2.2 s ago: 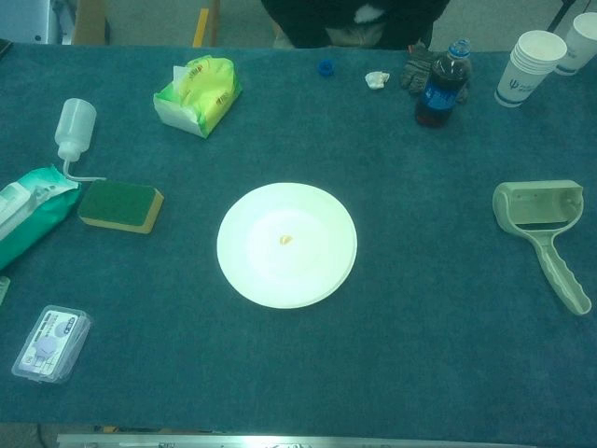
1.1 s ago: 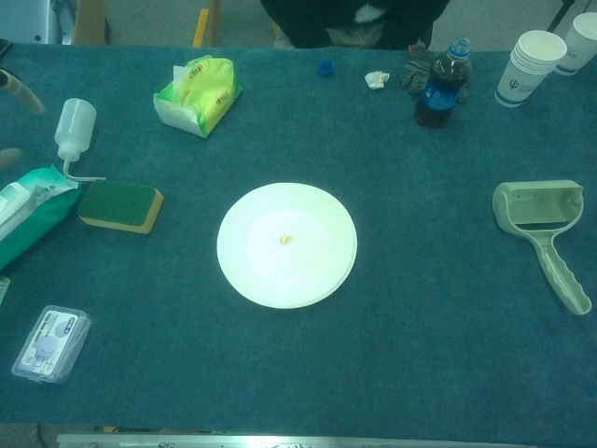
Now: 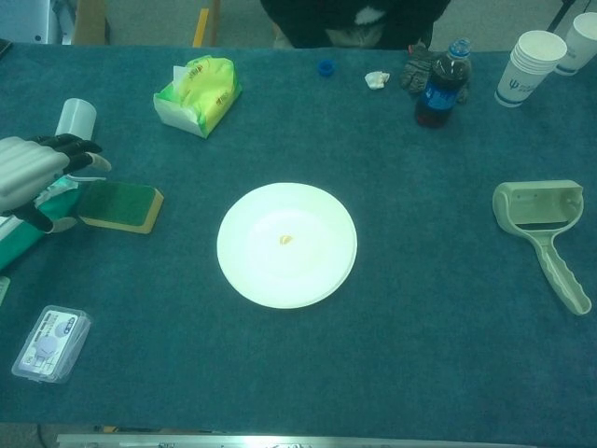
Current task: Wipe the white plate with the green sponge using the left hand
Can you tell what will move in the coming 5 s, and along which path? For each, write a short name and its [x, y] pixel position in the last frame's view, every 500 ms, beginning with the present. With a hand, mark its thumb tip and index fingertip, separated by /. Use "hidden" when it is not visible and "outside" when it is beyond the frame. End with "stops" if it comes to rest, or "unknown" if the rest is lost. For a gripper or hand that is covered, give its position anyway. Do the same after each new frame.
green and yellow sponge: [121, 206] [121, 206] [119, 208] [124, 198] [139, 190] [187, 196] [243, 209] [266, 227] [268, 226] [253, 210] [245, 217]
five-fingered robot hand: [75, 221]/[109, 168] [89, 222]/[120, 175] [91, 223]/[115, 182] [93, 212]/[121, 171] [105, 200]/[137, 158] [152, 202]/[189, 164] [209, 214]/[248, 176] [235, 229]/[276, 194] [239, 228]/[278, 195] [224, 212]/[263, 180] [215, 220]/[256, 187]

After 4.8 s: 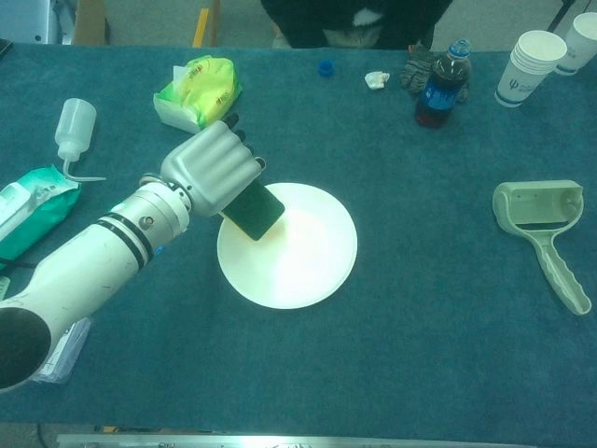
green and yellow sponge: [245, 203] [245, 239] [252, 238] [257, 229] [259, 215] [246, 206] [226, 191] [248, 218] [259, 225] [258, 215] [246, 203]
five-fingered robot hand: [215, 206]/[256, 173] [215, 242]/[256, 209] [222, 241]/[263, 209] [229, 230]/[269, 199] [231, 217]/[270, 184] [218, 209]/[257, 176] [196, 195]/[235, 162] [218, 220]/[258, 187] [230, 226]/[270, 195] [229, 217]/[267, 185] [217, 207]/[257, 175]

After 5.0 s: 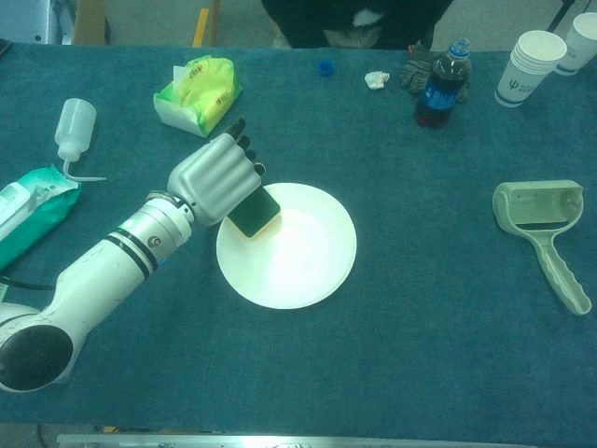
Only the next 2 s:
green and yellow sponge: [246, 203] [228, 185] [185, 173] [152, 192] [144, 200]
five-fingered robot hand: [217, 207]/[257, 175] [198, 190]/[237, 158] [152, 177]/[189, 140] [119, 197]/[152, 159] [103, 198]/[141, 134]

